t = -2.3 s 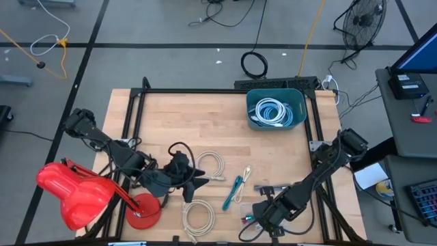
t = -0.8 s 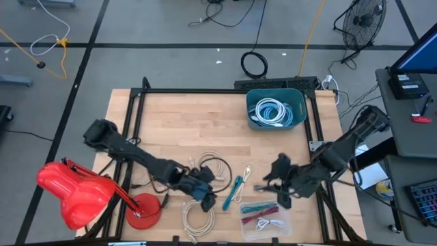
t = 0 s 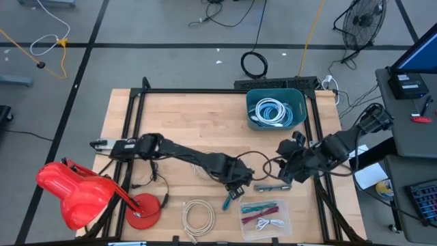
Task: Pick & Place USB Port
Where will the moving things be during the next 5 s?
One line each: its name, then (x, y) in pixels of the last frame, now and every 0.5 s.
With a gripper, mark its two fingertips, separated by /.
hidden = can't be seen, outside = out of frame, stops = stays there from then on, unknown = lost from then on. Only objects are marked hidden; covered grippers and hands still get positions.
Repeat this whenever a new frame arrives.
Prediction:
teal bundled cable: (232, 193) (232, 193) (232, 193) (233, 193) (236, 186) (246, 161) (254, 140) (255, 139) (258, 139) (260, 140) (262, 143)
robot's left gripper: (228, 178)/(231, 184) (227, 190)/(231, 197) (226, 196)/(230, 203) (224, 196)/(228, 203) (228, 197)/(229, 198) (237, 165)/(237, 166) (252, 149)/(252, 150) (253, 147)/(253, 147) (255, 150)/(256, 151) stops
robot's right gripper: (273, 160)/(276, 152) (287, 148)/(291, 142) (285, 148)/(289, 142) (283, 150)/(287, 143) (282, 150)/(286, 144) (275, 151)/(280, 145) (262, 142)/(266, 136) (260, 145)/(258, 140) (262, 142)/(259, 137) (260, 143)/(257, 139) (259, 142)/(258, 141)

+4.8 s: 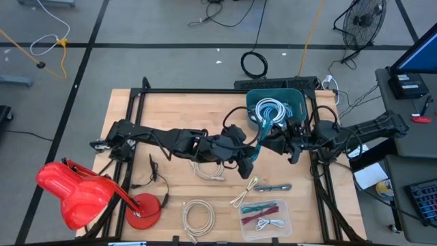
teal bundled cable: (261, 140) (263, 149) (267, 152) (270, 191) (264, 218) (262, 221) (263, 226) (263, 231) stops
robot's left gripper: (258, 149)/(258, 149) (243, 142)/(247, 148) (226, 128)/(231, 134) (221, 130)/(226, 136) (209, 131)/(213, 138) (205, 138)/(209, 145) (202, 141)/(206, 148) (201, 142)/(206, 149) (201, 143)/(205, 150) (201, 139)/(206, 146) (195, 135)/(200, 141)
robot's right gripper: (259, 141)/(258, 139) (261, 149)/(261, 149) (265, 153)/(264, 152) (269, 194)/(269, 193) (265, 222)/(265, 221) (264, 224)/(264, 223) (269, 227)/(269, 225) (267, 236)/(266, 235) (267, 238)/(265, 231) (255, 230)/(254, 222) (241, 182)/(242, 175)

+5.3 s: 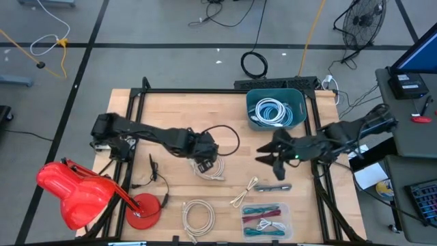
beige coiled cable: (210, 166) (210, 166) (210, 166) (210, 166) (210, 166) (208, 166) (213, 157) (231, 130) (253, 99) (263, 101) (270, 106)
robot's left gripper: (200, 147)/(203, 153) (205, 162)/(204, 169) (202, 177)/(200, 183) (202, 174)/(199, 180) (203, 172)/(201, 178) (203, 174)/(201, 180) (205, 169)/(204, 171) (233, 144)/(233, 146) (256, 109)/(257, 111) (266, 107)/(266, 108) (270, 116)/(270, 117)
robot's right gripper: (255, 158)/(257, 151) (260, 159)/(262, 151) (265, 145)/(268, 140) (266, 140)/(269, 135) (266, 139)/(268, 135) (266, 141)/(268, 136) (266, 140)/(268, 135) (262, 140)/(264, 137) (263, 143)/(262, 139) (270, 128)/(269, 124) (275, 120)/(274, 116)

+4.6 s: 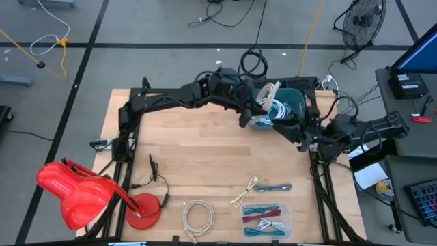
beige coiled cable: (265, 103) (271, 107) (272, 109) (273, 111) (274, 113) (273, 112) (275, 110) (284, 105) (285, 102) (286, 96) (284, 101)
robot's left gripper: (267, 111)/(267, 112) (271, 118)/(271, 119) (271, 120)/(271, 121) (272, 123)/(272, 124) (272, 124)/(272, 125) (271, 125)/(271, 127) (269, 129)/(268, 131) (238, 109)/(239, 112) (229, 114)/(230, 118) (227, 130)/(228, 135) (215, 146)/(215, 151)
robot's right gripper: (273, 125)/(272, 120) (275, 117)/(274, 113) (273, 115)/(273, 111) (270, 116)/(270, 112) (268, 116)/(267, 113) (267, 116)/(267, 115) (268, 117)/(267, 116) (277, 111)/(277, 110) (275, 109)/(276, 108) (275, 104)/(276, 103) (273, 114)/(274, 113)

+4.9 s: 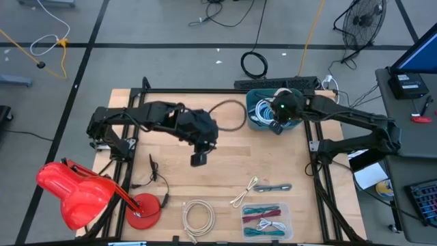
beige coiled cable: (284, 101) hidden hidden hidden hidden (285, 112) stops
robot's left gripper: (216, 143)/(216, 148) (209, 153)/(209, 158) (207, 159)/(207, 164) stops
robot's right gripper: (274, 113)/(275, 112) (276, 118)/(277, 117) (277, 118)/(278, 117) (280, 118)/(283, 115) (272, 108)/(276, 104) (252, 114)/(253, 110) (260, 173)/(259, 169) (273, 197)/(273, 193) (278, 196)/(278, 190) (277, 192)/(277, 187) (276, 190)/(276, 186)

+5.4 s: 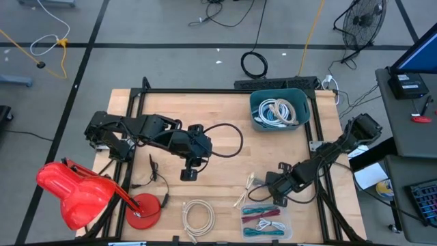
gray bundled cable: (270, 186) (264, 188) (259, 194) (263, 214) (265, 223) (265, 224) stops
robot's left gripper: (208, 157)/(207, 162) (208, 157)/(207, 162) (211, 154)/(210, 159) (221, 158)/(222, 163) (219, 170)/(220, 175) (216, 173)/(217, 178) (216, 173)/(217, 179) (216, 171)/(217, 176) (216, 165)/(217, 170) (191, 189)/(194, 195) (200, 200)/(203, 211)
robot's right gripper: (275, 186)/(275, 185) (265, 174)/(265, 174) (264, 196)/(264, 196) (272, 220)/(272, 220) (269, 227)/(269, 227) (269, 225)/(269, 225) (273, 223)/(273, 222) (271, 224)/(270, 218) (254, 198)/(254, 191) (260, 181)/(259, 174) (258, 177)/(258, 171)

